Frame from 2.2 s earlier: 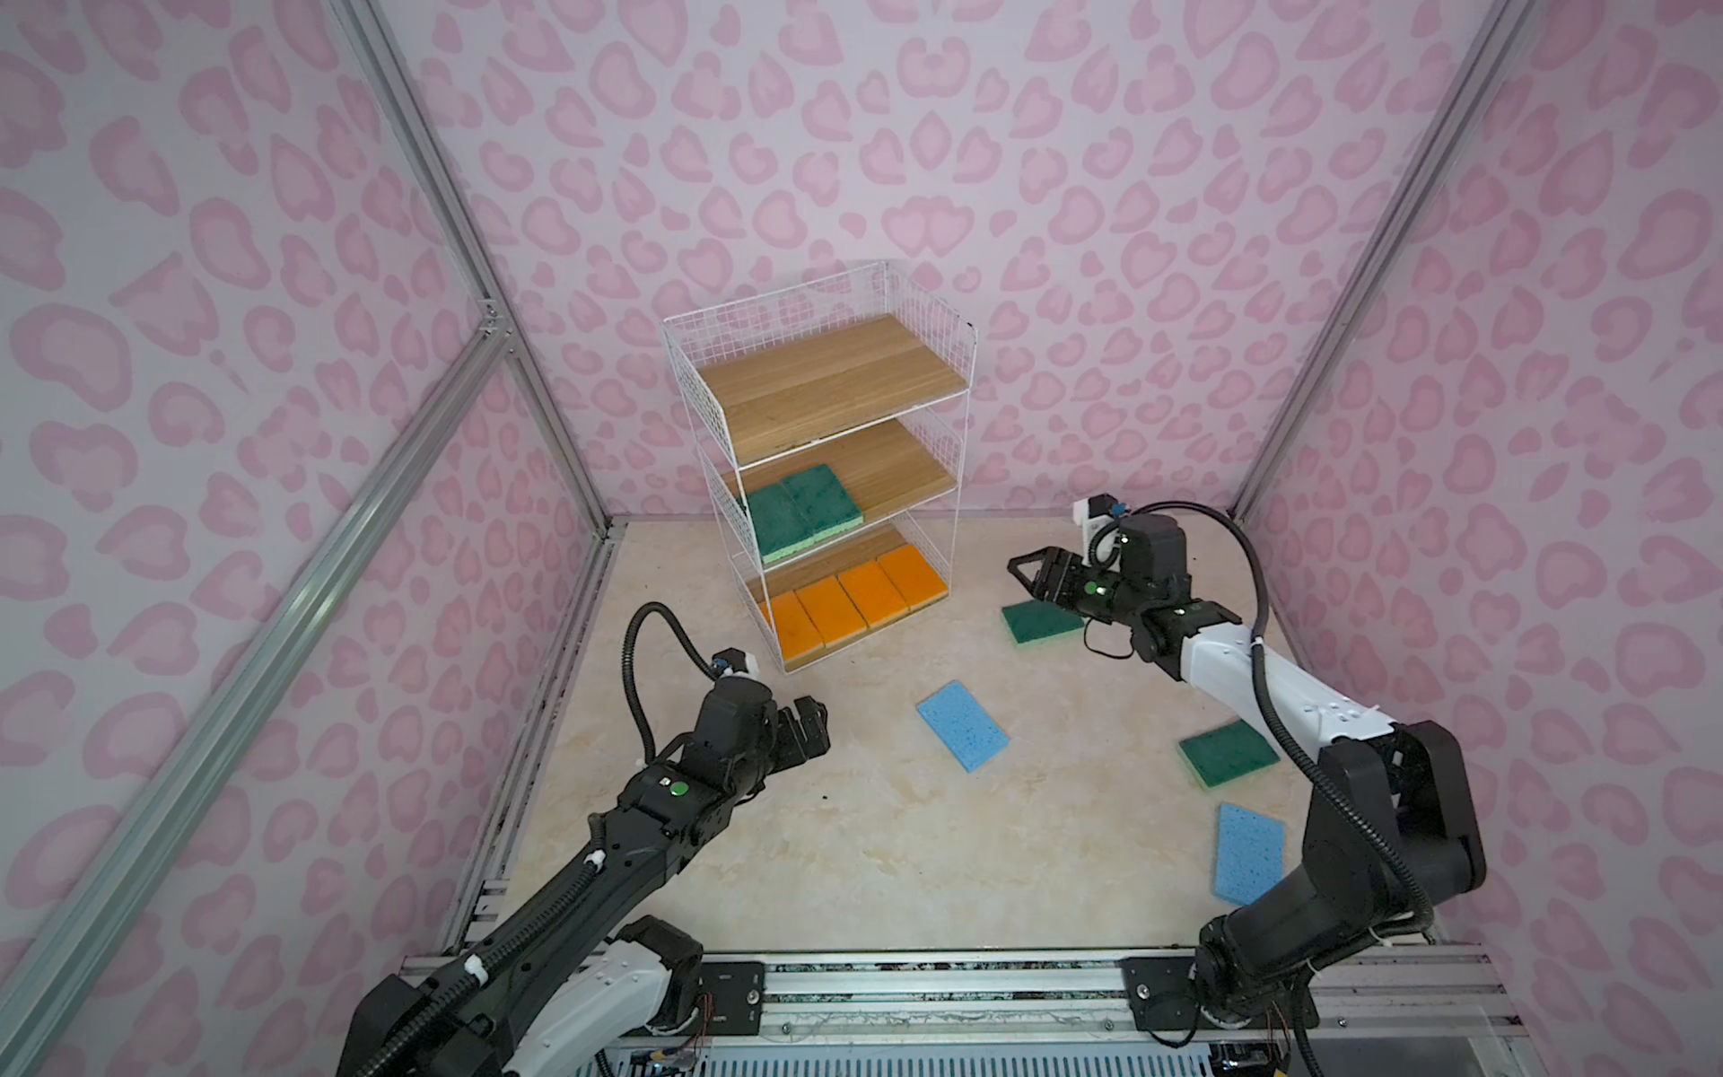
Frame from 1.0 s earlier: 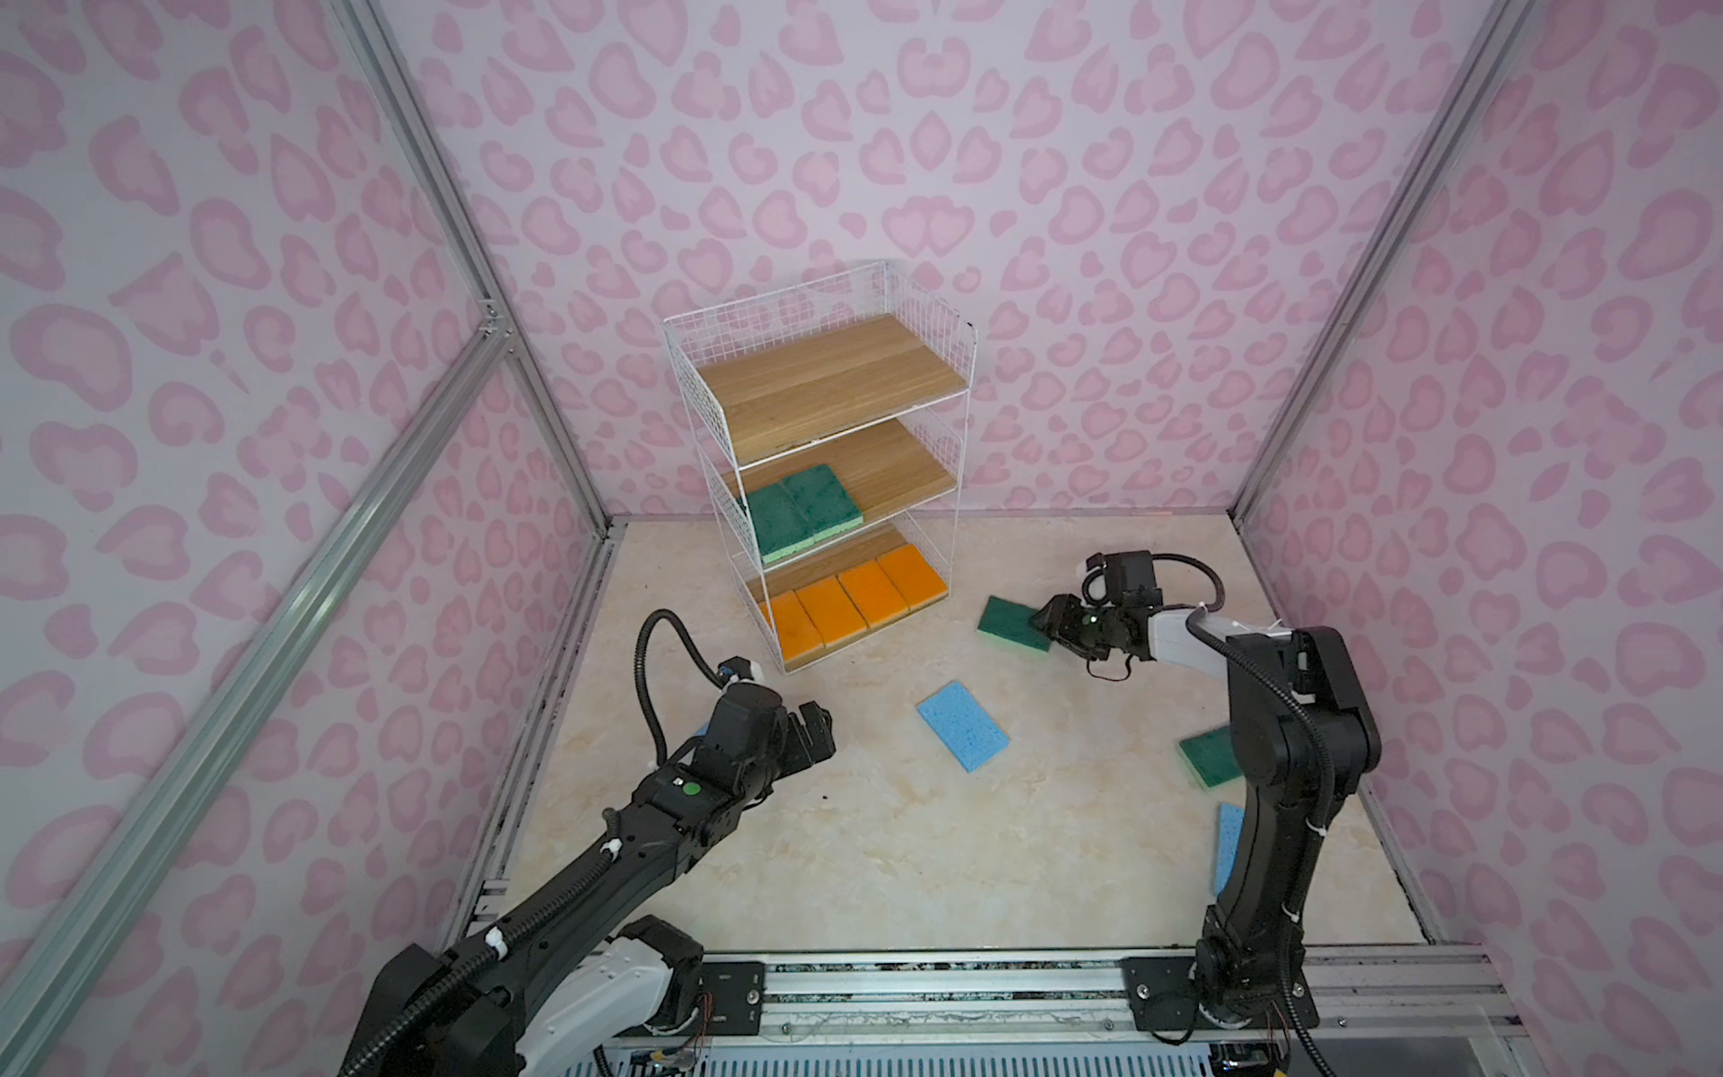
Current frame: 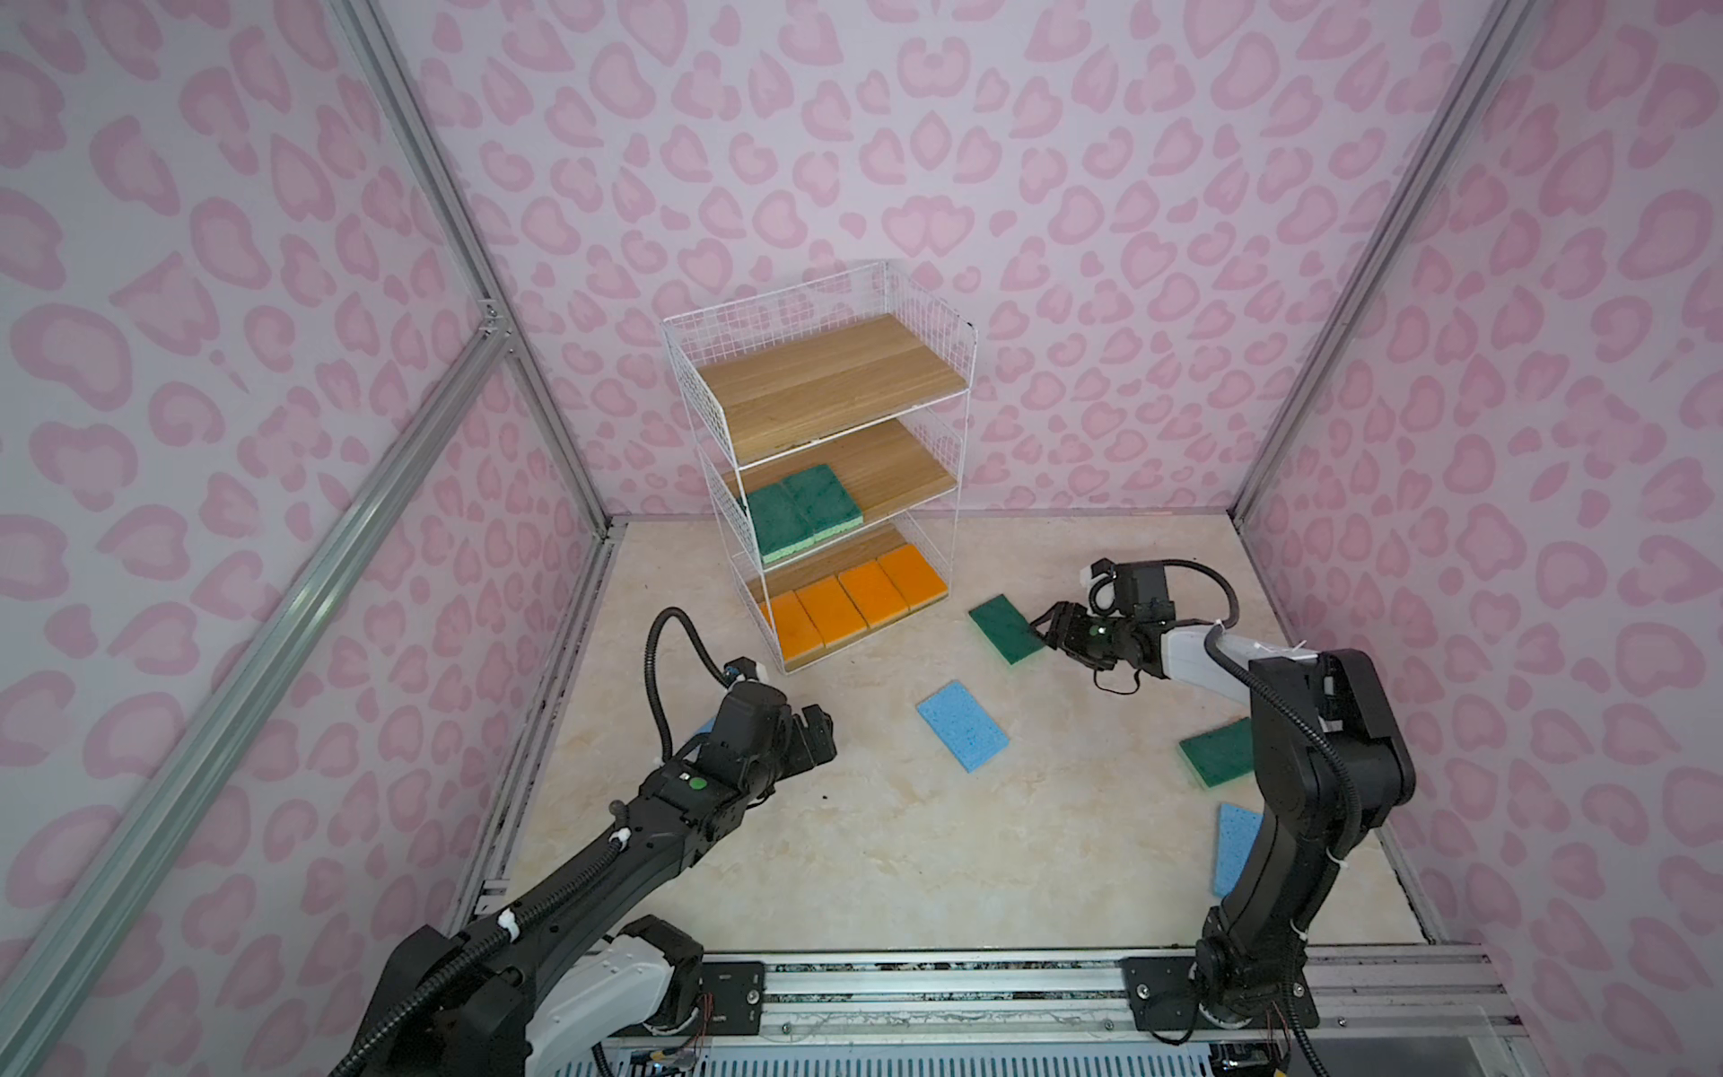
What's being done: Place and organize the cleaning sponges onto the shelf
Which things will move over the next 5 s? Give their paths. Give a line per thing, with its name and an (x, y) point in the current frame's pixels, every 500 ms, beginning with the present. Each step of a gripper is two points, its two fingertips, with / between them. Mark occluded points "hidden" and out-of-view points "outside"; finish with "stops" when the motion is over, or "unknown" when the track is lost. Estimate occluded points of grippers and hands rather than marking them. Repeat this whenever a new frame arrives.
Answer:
green sponge: (1007, 627) (1007, 627) (1007, 627) (1008, 621) (1009, 614) (1006, 604) (987, 584) (968, 564) (926, 512) (886, 463) (874, 468)
robot's left gripper: (771, 742)/(830, 721) (768, 742)/(827, 720) (764, 735)/(824, 715) (754, 732)/(815, 712) (744, 731)/(807, 711) (737, 744)/(801, 724) (730, 754)/(793, 733) stops
robot's right gripper: (1031, 628)/(1058, 642) (1019, 635)/(1047, 646) (1026, 636)/(1040, 641) (1031, 644)/(1033, 645) (1040, 629)/(1042, 630) (1044, 616)/(1046, 616) (1044, 602)/(1046, 602) (1013, 572)/(1015, 572) (963, 516)/(964, 516) (923, 466)/(923, 466) (903, 462)/(904, 462)

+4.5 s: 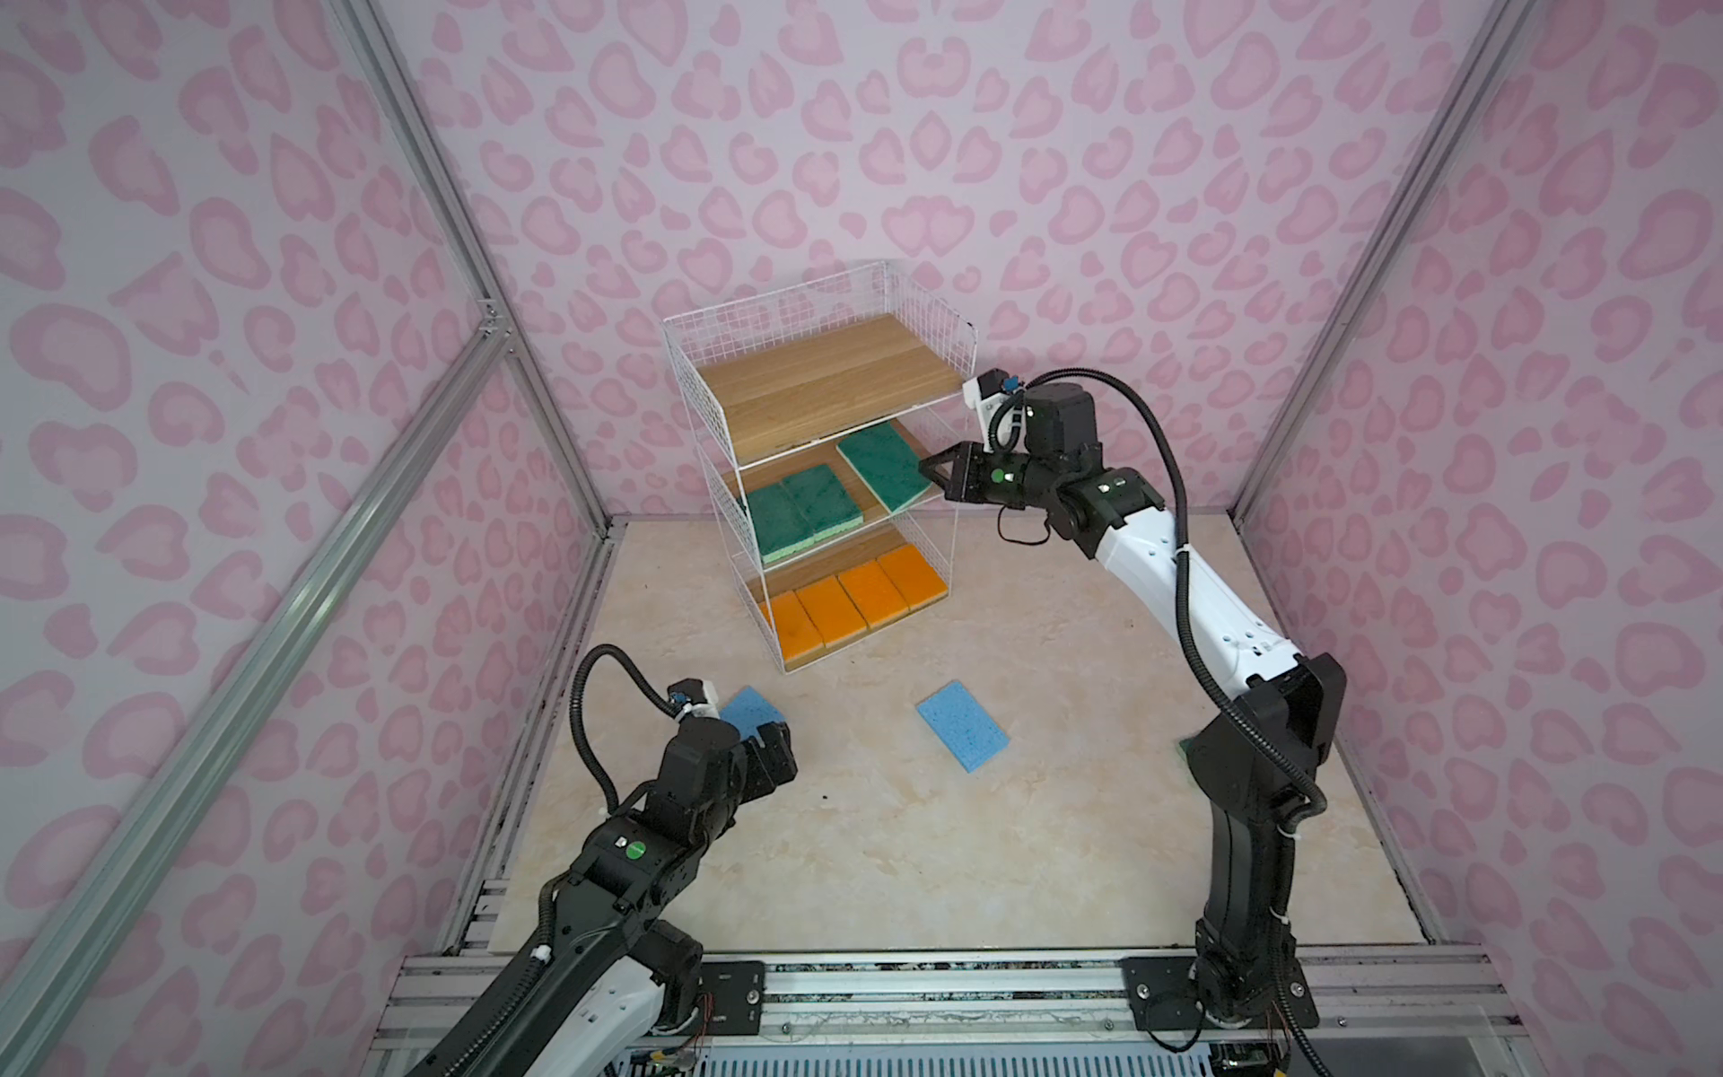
robot's right gripper: (923, 466)/(923, 466) (903, 462)/(904, 462) (889, 461)/(915, 467) (904, 486)/(934, 497) (914, 481)/(931, 504) (894, 476)/(904, 501) (889, 475)/(897, 498) (889, 477)/(893, 491) (897, 478)/(898, 483) (890, 473)/(896, 492) (879, 473)/(885, 495)

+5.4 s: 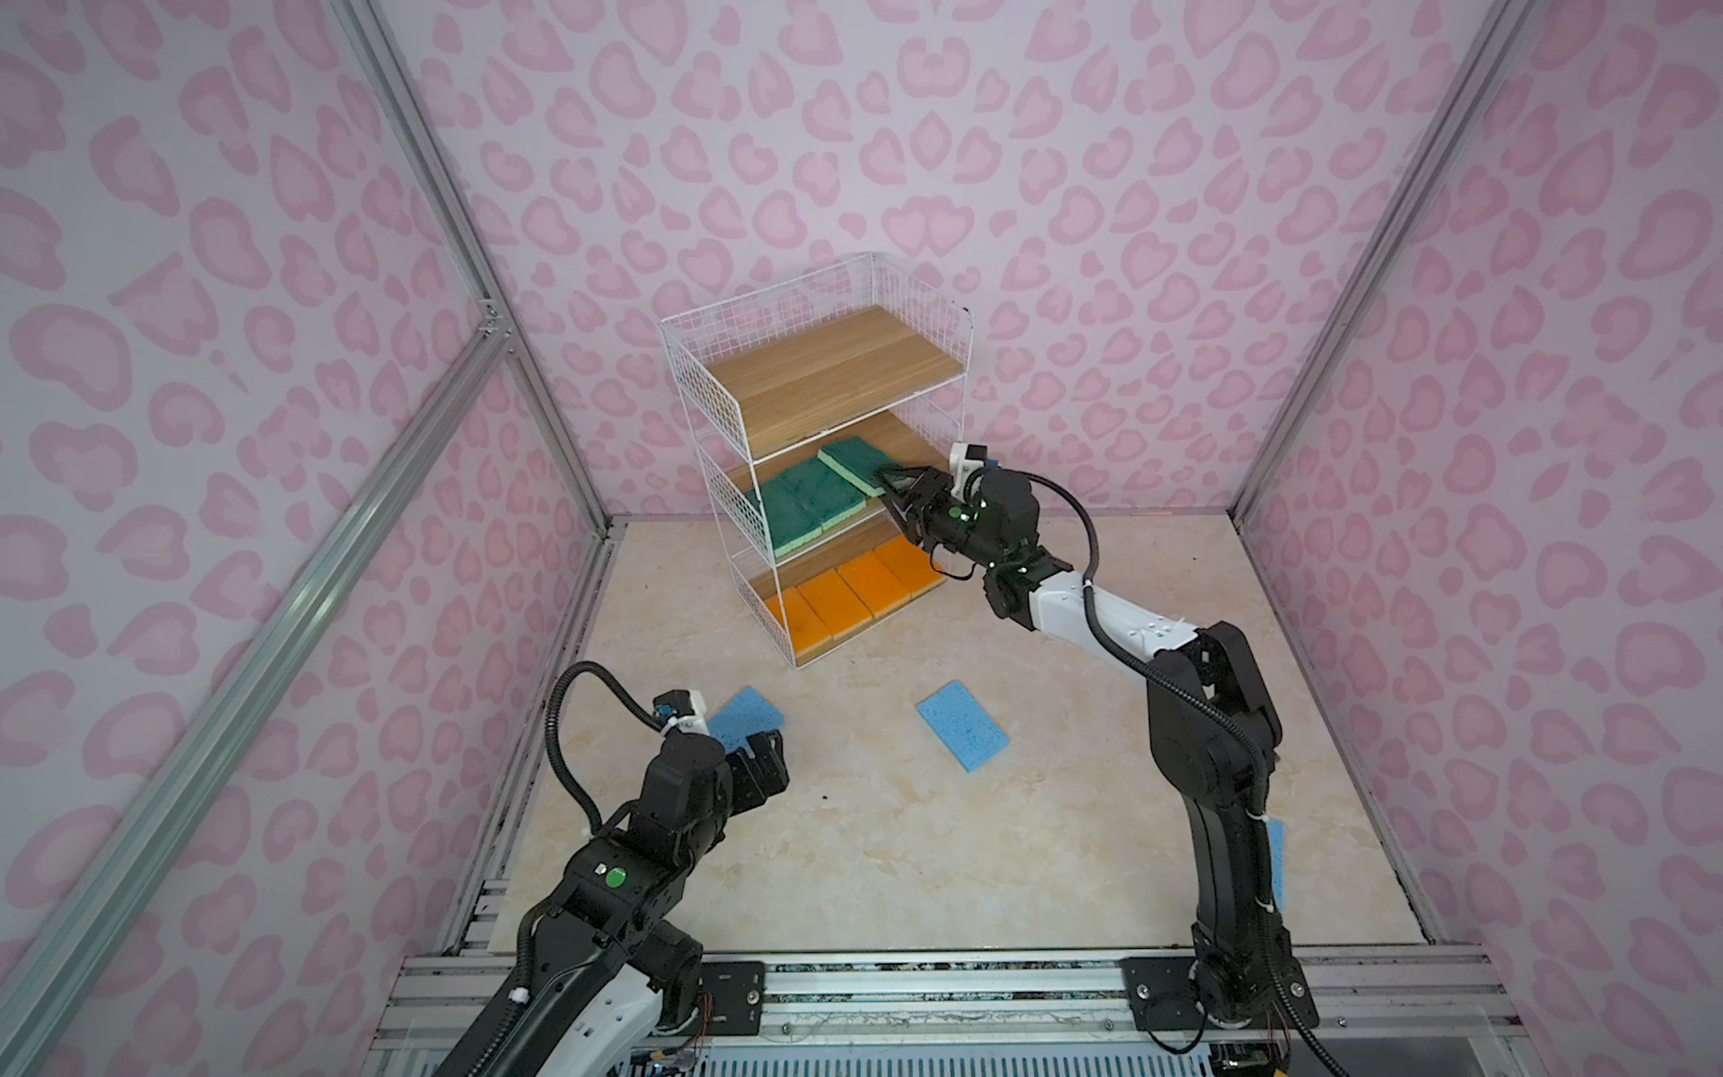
green sponge: hidden hidden hidden (1228, 751) hidden hidden (1228, 751) (1228, 751) (1220, 757) (1152, 714) (1105, 710)
robot's left gripper: (716, 759)/(778, 735) (715, 759)/(777, 735) (715, 760)/(777, 736) (715, 761)/(777, 736) (716, 759)/(778, 735) (717, 752)/(780, 729) (767, 746)/(830, 731) (817, 736)/(879, 727) (815, 748)/(877, 739) stops
robot's right gripper: (876, 471)/(880, 492) (881, 475)/(882, 481) (889, 465)/(891, 472) (871, 478)/(875, 487) (872, 479)/(883, 504) (878, 507)/(900, 536) (972, 561)/(1005, 587) (1156, 693)/(1194, 735) (1181, 720)/(1215, 767) (1104, 690)/(1141, 725) (969, 688)/(1003, 711)

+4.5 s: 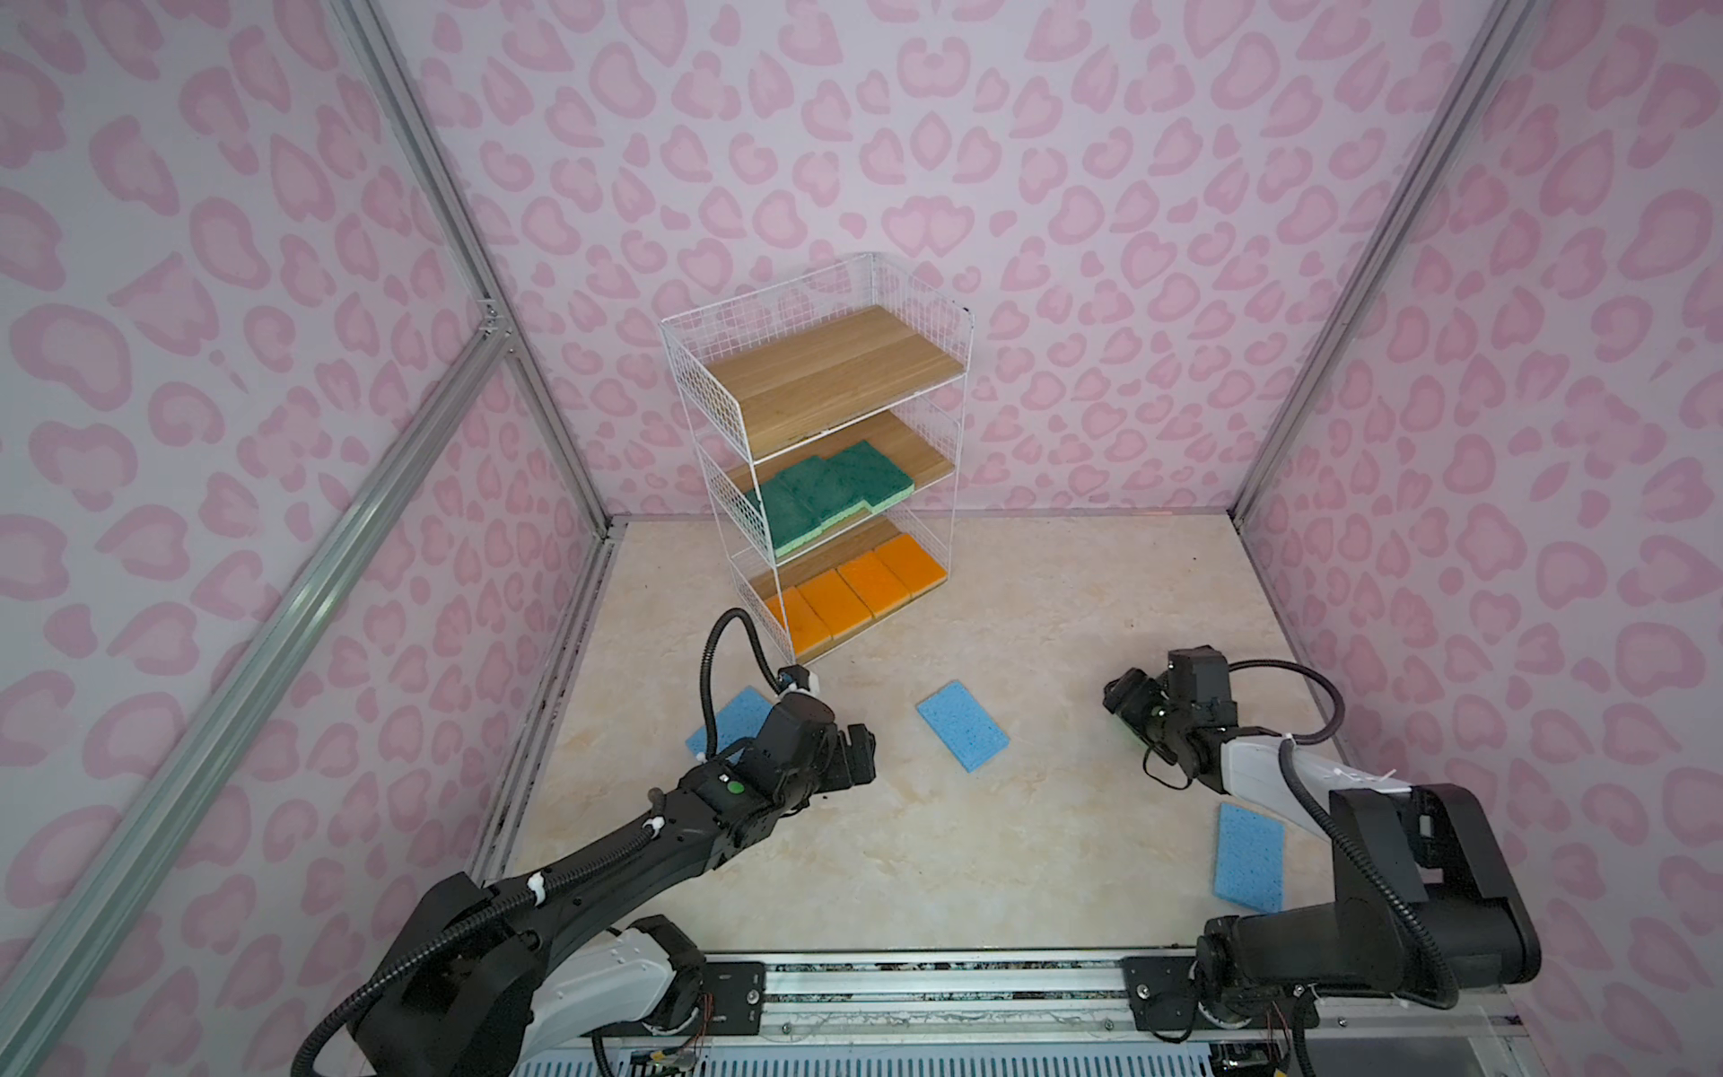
green sponge: (1152, 714) (1105, 710) (1057, 706) (1010, 703) (1008, 700) (1003, 692) (999, 684) (1005, 684) (1009, 673) (993, 647) (955, 633)
robot's left gripper: (812, 750)/(874, 740) (809, 748)/(870, 738) (823, 735)/(884, 727) (923, 683)/(941, 682) (965, 673)/(996, 673) (947, 705)/(991, 705) (963, 696)/(1003, 695) (980, 707)/(1013, 705) (1001, 698)/(1002, 698) (984, 669)/(986, 668) (948, 658)/(949, 657)
robot's right gripper: (1104, 690)/(1141, 725) (969, 688)/(1003, 711) (1013, 694)/(1039, 716) (1046, 723)/(1060, 738) (1041, 691)/(1051, 705) (1007, 637)/(1022, 659) (1040, 641)/(1065, 670) (1043, 679)/(1074, 709) (1048, 681)/(1080, 710) (1039, 694)/(1064, 717) (984, 665)/(997, 681)

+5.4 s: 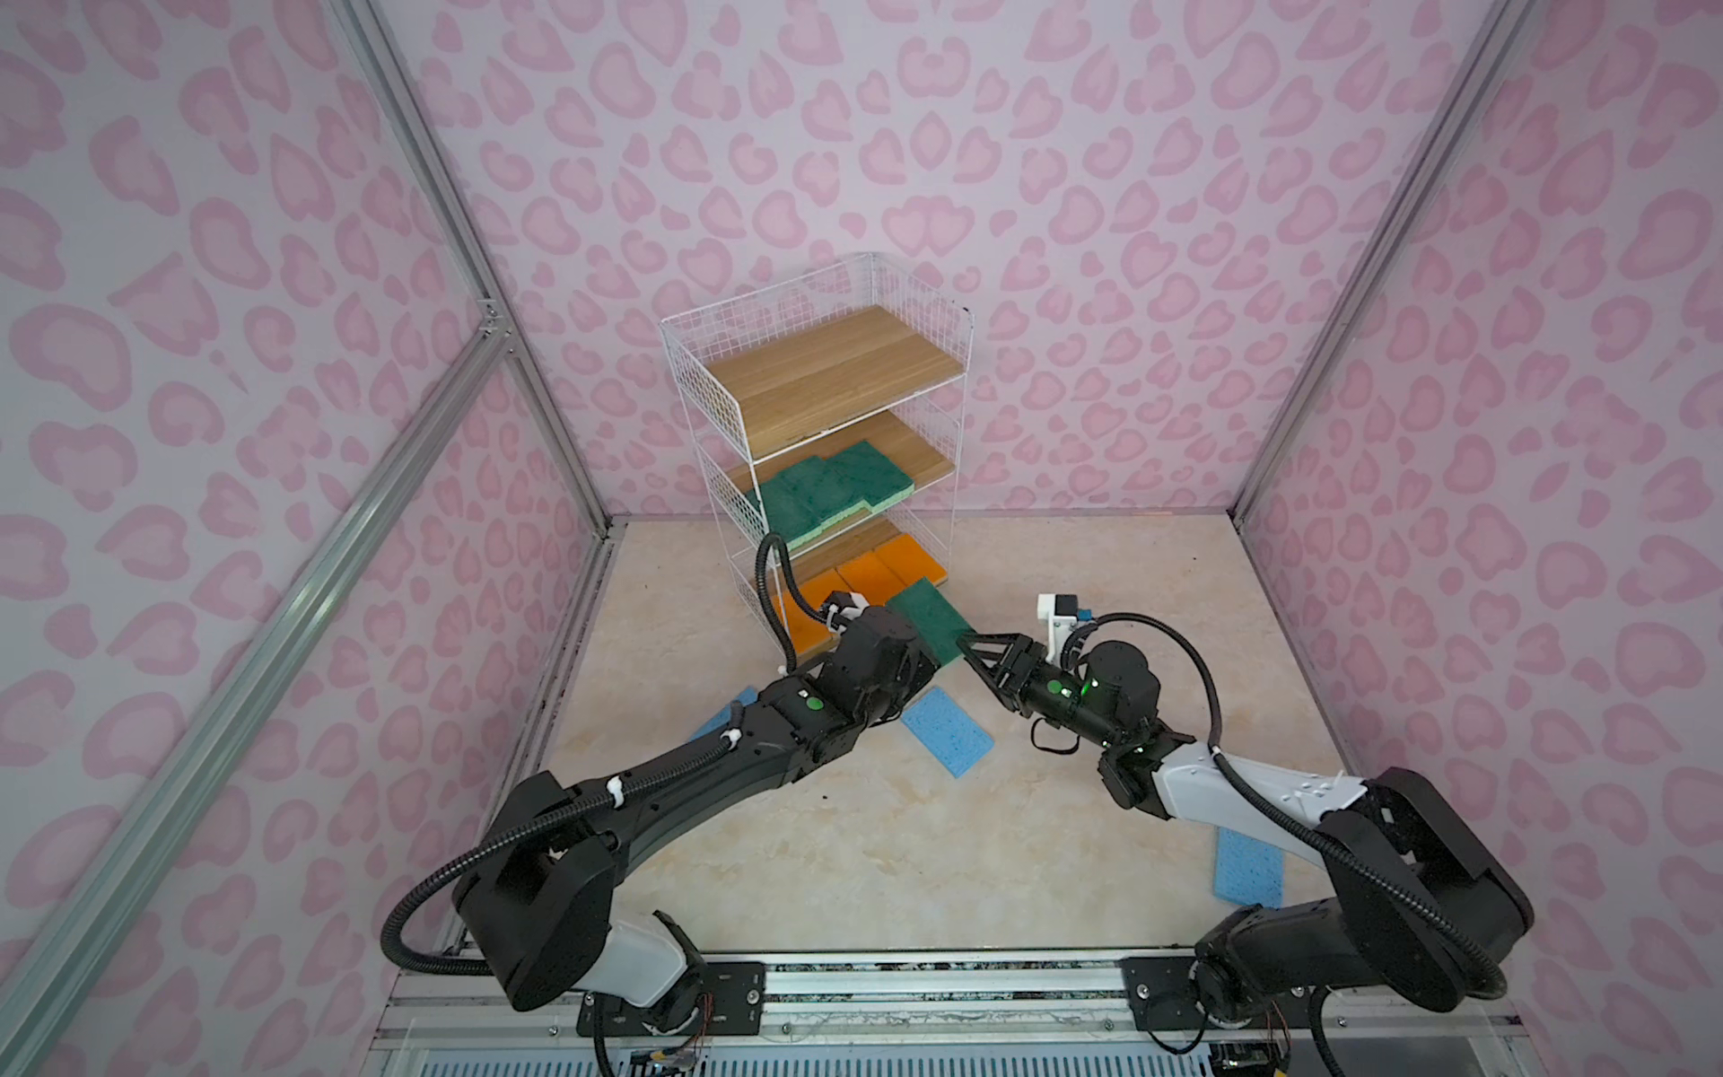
green sponge: (929, 622) (918, 619) (918, 619) (940, 614) (967, 533) (958, 495) (952, 466) (938, 452) (922, 441) stops
robot's left gripper: (928, 649)/(929, 648) (916, 647)/(917, 646) (915, 647)/(916, 646) (844, 700)/(896, 667) (775, 724)/(836, 696) (753, 732)/(814, 704) (754, 734)/(815, 707) stops
robot's right gripper: (960, 639)/(968, 654) (943, 636)/(949, 650) (936, 637)/(938, 643) (956, 633)/(958, 637) (982, 553)/(986, 557) (975, 512)/(979, 517) (965, 487)/(969, 492) (948, 454)/(952, 459) (932, 445)/(936, 451) (921, 450)/(933, 465) (930, 450)/(944, 466)

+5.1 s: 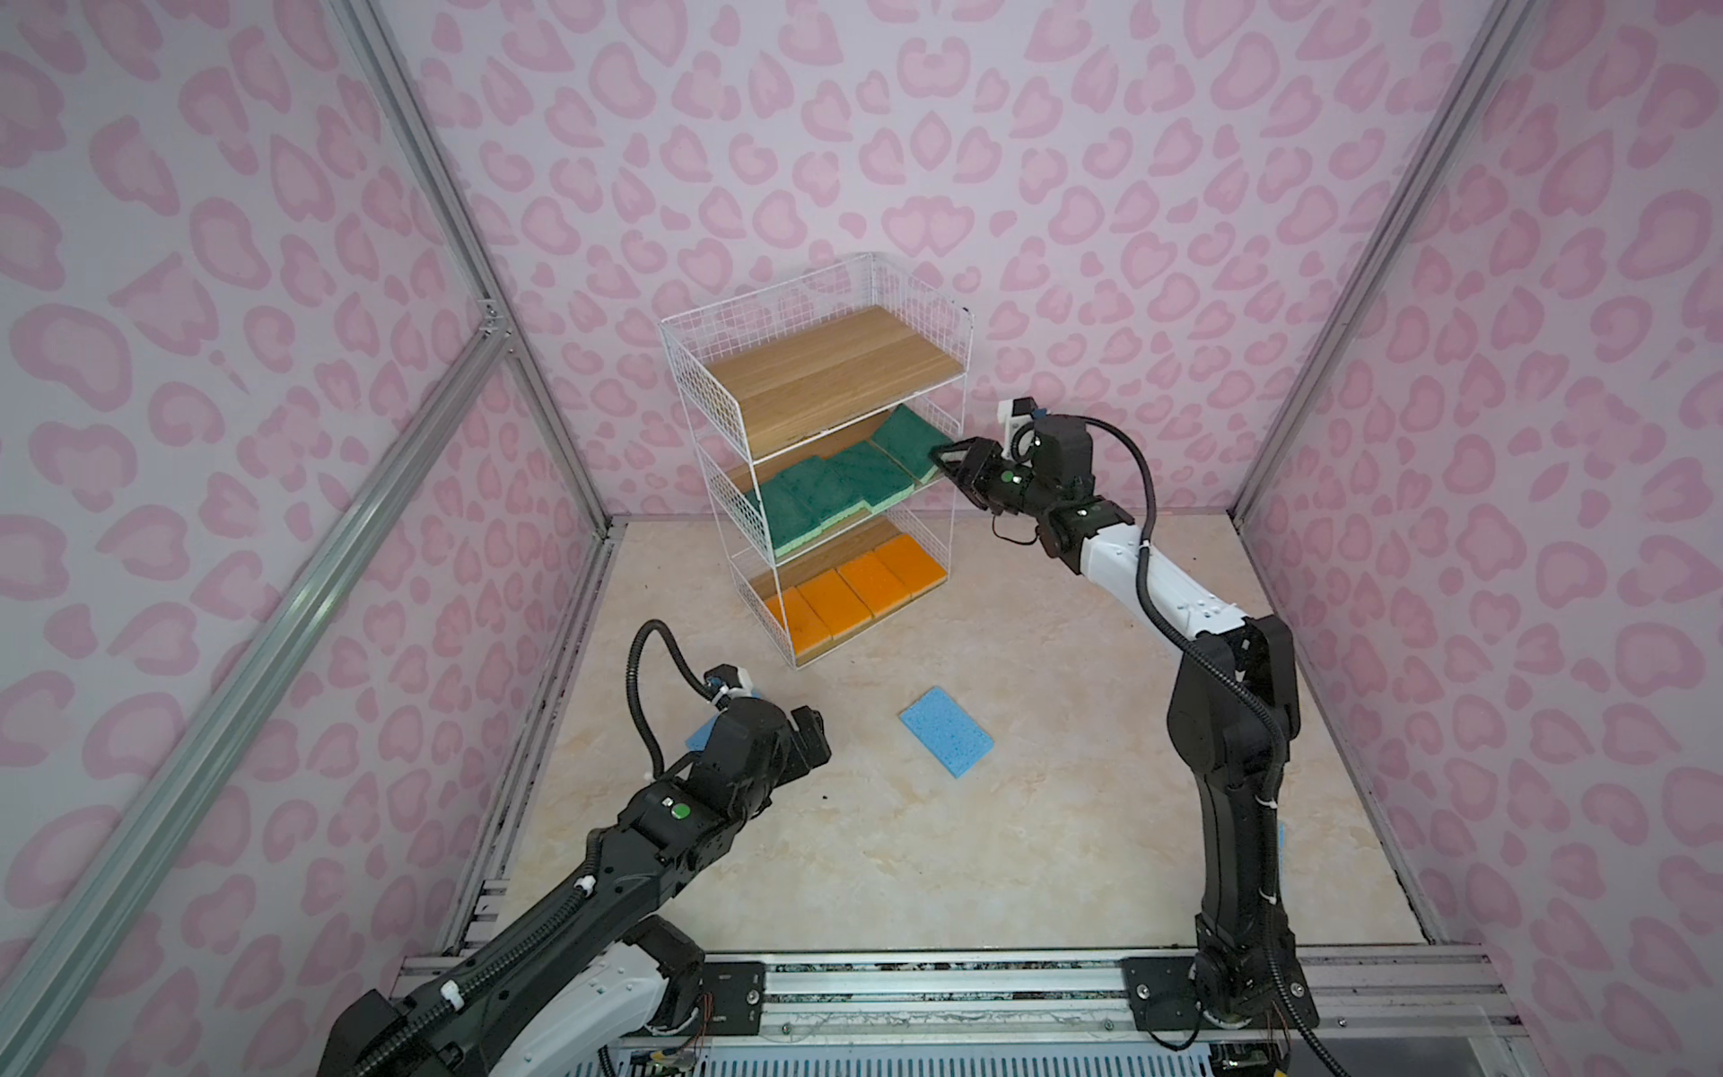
robot's left gripper: (758, 742)/(819, 716) (756, 742)/(817, 715) (756, 743)/(817, 717) (758, 742)/(819, 716) (759, 741)/(820, 716) (758, 741)/(819, 716) (785, 752)/(846, 737) (847, 757)/(901, 757) (884, 738)/(929, 741) (902, 710)/(937, 706) (921, 714)/(932, 713)
robot's right gripper: (932, 451)/(944, 465) (930, 451)/(934, 457) (926, 451)/(934, 464) (934, 450)/(951, 473) (948, 476)/(954, 482) (939, 466)/(942, 470) (961, 481)/(974, 498) (1037, 605)/(1060, 624) (1049, 692)/(1074, 712) stops

